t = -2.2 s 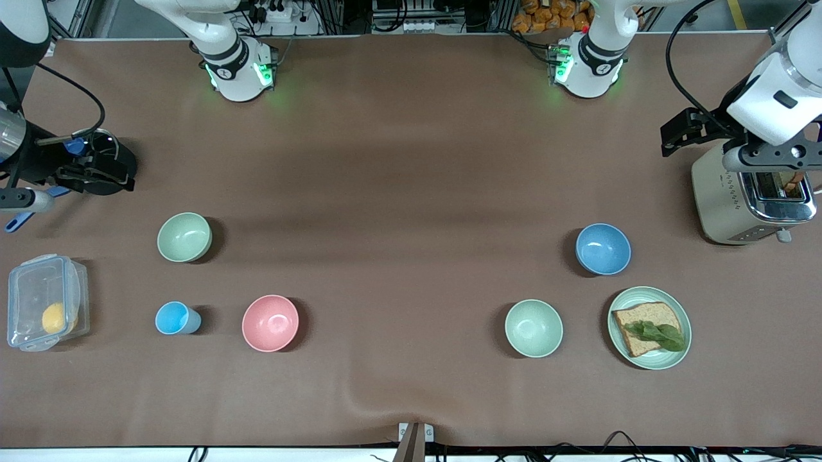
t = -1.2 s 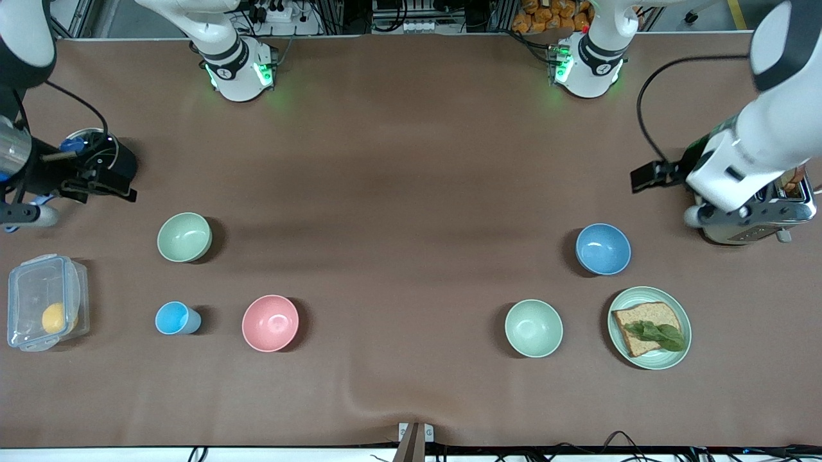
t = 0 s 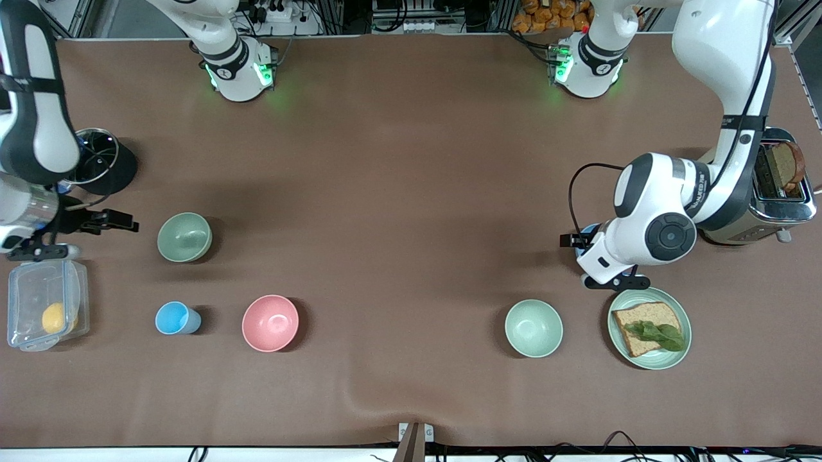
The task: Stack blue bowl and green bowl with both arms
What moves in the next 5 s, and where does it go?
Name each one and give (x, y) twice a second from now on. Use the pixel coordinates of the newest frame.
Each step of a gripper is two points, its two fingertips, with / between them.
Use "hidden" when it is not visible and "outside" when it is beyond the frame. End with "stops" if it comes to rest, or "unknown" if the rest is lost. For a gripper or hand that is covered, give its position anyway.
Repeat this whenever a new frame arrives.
green bowl: (184, 237) (184, 237) (184, 237) (185, 236) (220, 232) (279, 226) (333, 220) (383, 216) (402, 221) stops
blue bowl: (602, 249) (602, 249) (602, 249) (604, 249) (609, 250) (615, 252) (605, 247) (583, 237) (559, 225) (529, 227) (480, 231)
robot's left gripper: (568, 242)/(606, 242) (564, 242)/(600, 242) (565, 243)/(600, 243) (569, 246)/(591, 246) (585, 253)/(587, 253) (598, 262)/(599, 262) (576, 264)/(577, 263) (564, 261)/(565, 259) (544, 251)/(545, 250) (518, 254)/(519, 252) (466, 258)/(467, 257)
robot's right gripper: (101, 230)/(136, 228) (132, 235)/(159, 231) (142, 237)/(161, 235) (158, 238)/(164, 237) (180, 234)/(181, 233) (245, 223)/(246, 223) (320, 207)/(321, 207) (361, 204)/(362, 205) (383, 208)/(384, 208) (381, 209)/(390, 217) (351, 206)/(370, 232)

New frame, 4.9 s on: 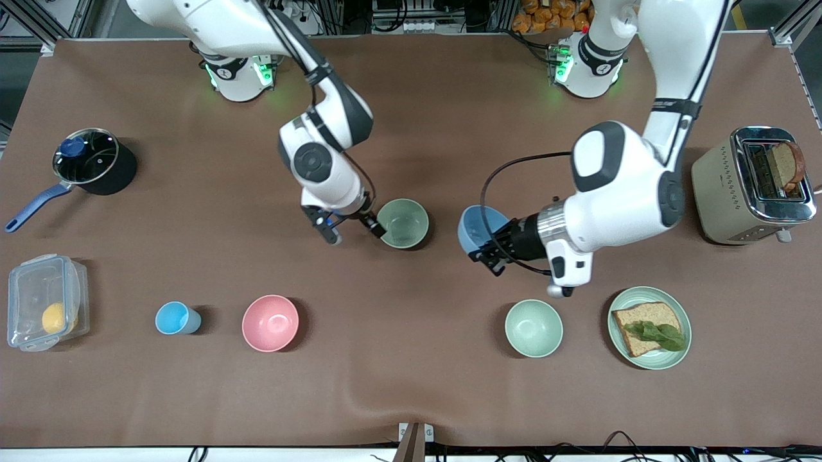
blue bowl: (484, 231) (453, 231) (412, 219) (403, 218) stops
robot's left gripper: (470, 257)/(471, 256) (440, 257)/(441, 255) (395, 239)/(396, 238) (385, 234)/(386, 233) (380, 238)/(387, 229) (388, 257)/(409, 231) (441, 269)/(464, 240) (517, 275)/(545, 245) (579, 247)/(618, 224) (605, 205)/(650, 187) (637, 166)/(687, 156)
robot's right gripper: (357, 206)/(377, 230) (352, 209)/(363, 241) (351, 223)/(353, 256) (360, 225)/(360, 258) (363, 224)/(363, 257) (362, 224)/(362, 257) (309, 222)/(322, 252) (239, 218)/(261, 245) (178, 225)/(204, 248) (128, 236)/(160, 251) (82, 252)/(123, 262)

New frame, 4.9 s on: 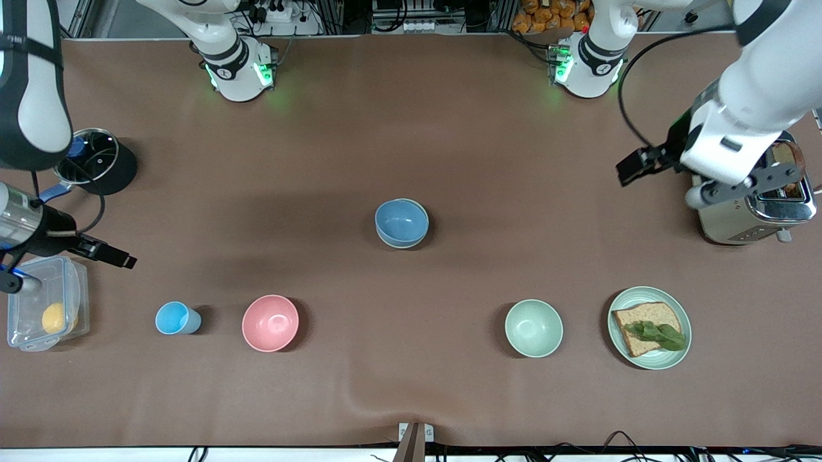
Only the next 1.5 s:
robot's left gripper: (624, 180)/(673, 168) (658, 145)/(711, 137) (657, 148)/(711, 150) (665, 148)/(721, 152)
robot's right gripper: (94, 250)/(130, 263) (51, 213)/(98, 220) (56, 194)/(107, 195) (65, 182)/(116, 178)

